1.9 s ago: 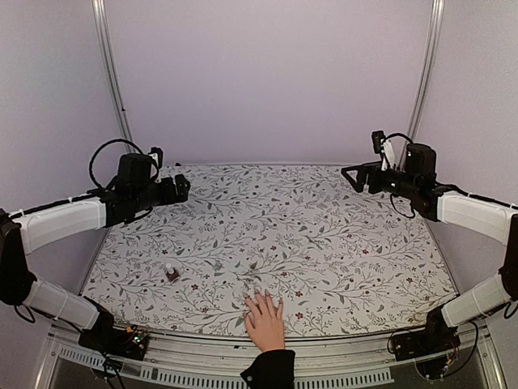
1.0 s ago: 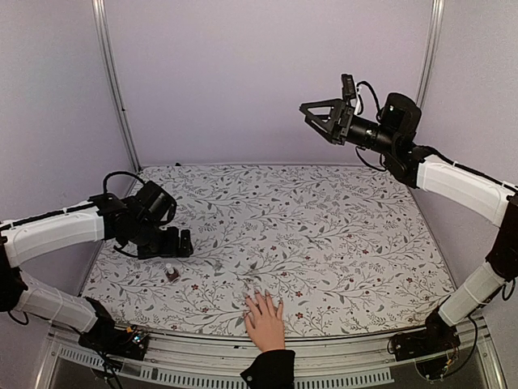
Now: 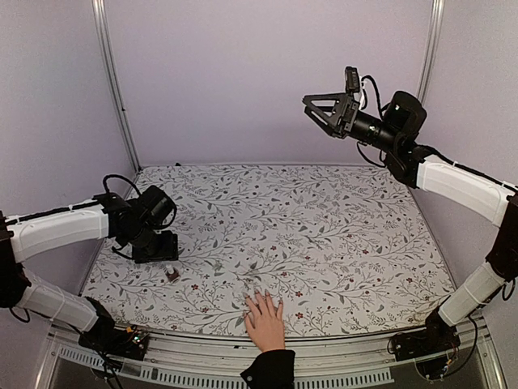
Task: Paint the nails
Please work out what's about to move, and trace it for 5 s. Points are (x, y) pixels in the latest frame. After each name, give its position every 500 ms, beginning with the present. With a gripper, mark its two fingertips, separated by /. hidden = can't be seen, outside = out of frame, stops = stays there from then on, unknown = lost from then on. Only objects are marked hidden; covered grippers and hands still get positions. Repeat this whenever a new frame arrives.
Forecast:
red nail polish bottle with white cap: (172, 273) (172, 273) (170, 274) (169, 275) (172, 273) (183, 266) (197, 257) hidden hidden hidden (296, 264)
robot's left gripper: (154, 259)/(177, 257) (158, 265)/(175, 264) (165, 271)/(177, 271) (163, 278)/(178, 277) (166, 278)/(177, 278) (178, 267)/(189, 268) (207, 252)/(218, 255) (251, 248)/(261, 252) (289, 264)/(298, 270) (290, 263)/(302, 274) (283, 259)/(301, 274)
robot's right gripper: (306, 99)/(307, 110) (304, 101)/(305, 112) (300, 104)/(300, 116) (301, 105)/(300, 116) (301, 105)/(301, 116) (304, 104)/(303, 116) (312, 108)/(313, 120) (325, 103)/(325, 113) (332, 103)/(331, 113) (332, 106)/(332, 115) (340, 118)/(347, 127)

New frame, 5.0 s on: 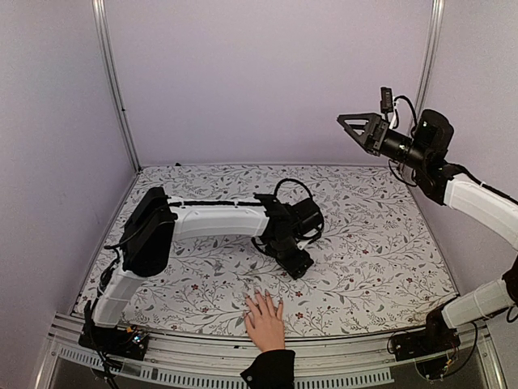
red nail polish bottle with white cap: (296, 264) (296, 264) (296, 264) (296, 264) (296, 264) (296, 264) (295, 262) (288, 248) (281, 242) (281, 242) (279, 232)
robot's left gripper: (283, 259)/(301, 274) (270, 230)/(289, 245) (259, 223)/(276, 242) (254, 229)/(268, 248) (246, 226)/(262, 240) (243, 223)/(260, 237) (242, 222)/(260, 236) (246, 228)/(261, 247) (266, 237)/(271, 261) (283, 240)/(286, 252) (279, 236)/(281, 241)
robot's right gripper: (340, 118)/(347, 127) (350, 141)/(364, 142) (320, 196)/(335, 189) (298, 232)/(311, 221) (292, 254)/(301, 244) (289, 261)/(296, 253) (293, 261)/(296, 258) (289, 250)/(292, 247) (283, 232)/(285, 229) (282, 237)/(284, 233) (278, 232)/(282, 221)

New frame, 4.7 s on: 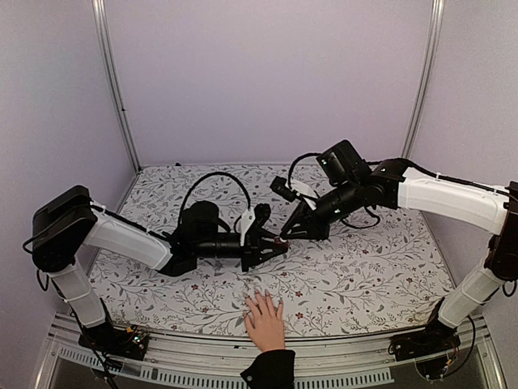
red nail polish bottle with white cap: (281, 241) (277, 224) (274, 207) (275, 203) (278, 202) (280, 203) (283, 212) (285, 222) (282, 198) (277, 189) (275, 187)
robot's left gripper: (285, 243)/(286, 248) (274, 222)/(277, 227) (273, 206)/(277, 210) (280, 201)/(284, 204) (282, 202)/(286, 206) (286, 206)/(289, 211) (290, 217)/(290, 223) (291, 229)/(289, 235) (286, 202)/(288, 208) (281, 191)/(285, 195) (276, 188)/(281, 193)
robot's right gripper: (282, 235)/(283, 232) (282, 215)/(287, 204) (277, 192)/(286, 185) (274, 194)/(281, 190) (277, 192)/(279, 191) (279, 196)/(281, 194) (280, 207)/(280, 203) (282, 220)/(281, 215) (282, 199)/(285, 179) (279, 172)/(293, 163) (273, 175)/(283, 170)

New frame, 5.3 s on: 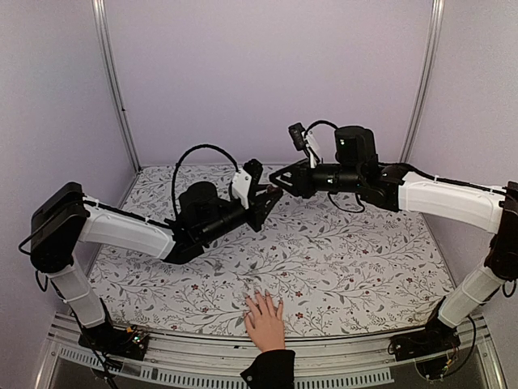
red nail polish bottle with white cap: (274, 187) (275, 187) (278, 196) (279, 208) (280, 200) (283, 199) (282, 196) (278, 194) (278, 196) (279, 205) (280, 220)
robot's left gripper: (275, 188)/(280, 192) (276, 189)/(281, 193) (283, 199)/(285, 205) (286, 214)/(285, 221) (285, 207)/(286, 213) (285, 200)/(288, 206) (283, 196)/(287, 202) (279, 193)/(283, 198) (280, 196)/(284, 201) (284, 209)/(285, 215) (286, 226)/(284, 233)
robot's right gripper: (271, 177)/(277, 174) (272, 177)/(274, 175) (275, 187)/(276, 184) (277, 202)/(277, 198) (277, 203)/(277, 189) (278, 183)/(285, 173) (278, 181)/(286, 175) (277, 183)/(281, 181) (276, 185)/(279, 183) (275, 197)/(276, 194) (277, 216)/(276, 212)

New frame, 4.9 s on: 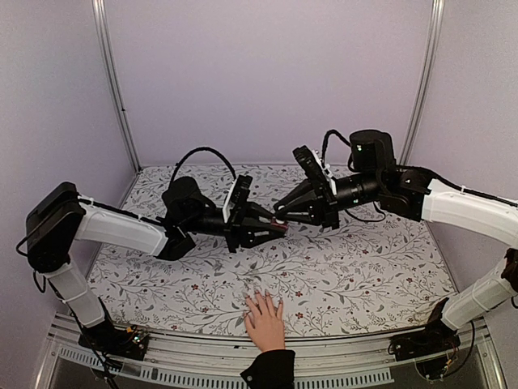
red nail polish bottle with white cap: (280, 220) (279, 214) (276, 199) (274, 192) (276, 188) (277, 186) (279, 190) (278, 206) (277, 211) (275, 198) (274, 185)
robot's left gripper: (286, 225)/(284, 232) (287, 221)/(285, 228) (279, 200)/(281, 206) (275, 194)/(279, 199) (278, 188)/(283, 193) (279, 187)/(284, 192) (281, 191)/(284, 196) (284, 210)/(283, 216) (283, 217)/(281, 224) (281, 201)/(281, 207) (274, 184)/(278, 189)
robot's right gripper: (277, 215)/(276, 210) (279, 224)/(275, 210) (275, 205)/(280, 188) (277, 171)/(286, 164) (273, 176)/(282, 171) (275, 175)/(279, 173) (277, 179)/(279, 177) (276, 198)/(276, 193) (276, 207)/(275, 200) (272, 204)/(274, 179) (272, 184)/(291, 163)

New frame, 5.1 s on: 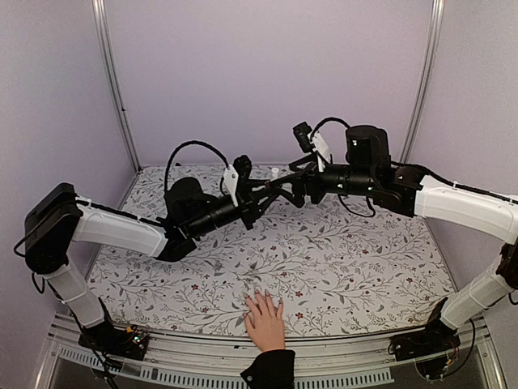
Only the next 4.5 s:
red nail polish bottle with white cap: (274, 181) (274, 185) (274, 185) (275, 186) (275, 195) (271, 206) (271, 203) (271, 195) (272, 178) (273, 182)
robot's left gripper: (276, 184)/(280, 189) (276, 186)/(281, 191) (276, 186)/(281, 190) (277, 187)/(281, 192) (281, 196)/(283, 202) (275, 220)/(271, 226) (275, 224)/(270, 229) (277, 200)/(275, 206) (276, 182)/(279, 187) (275, 184)/(279, 189)
robot's right gripper: (271, 184)/(291, 167) (272, 179)/(284, 170) (271, 179)/(279, 173) (274, 177)/(277, 175) (276, 186)/(277, 182) (269, 209)/(269, 204) (269, 214)/(268, 208) (272, 216)/(272, 190) (276, 181)/(290, 166) (271, 173)/(284, 165)

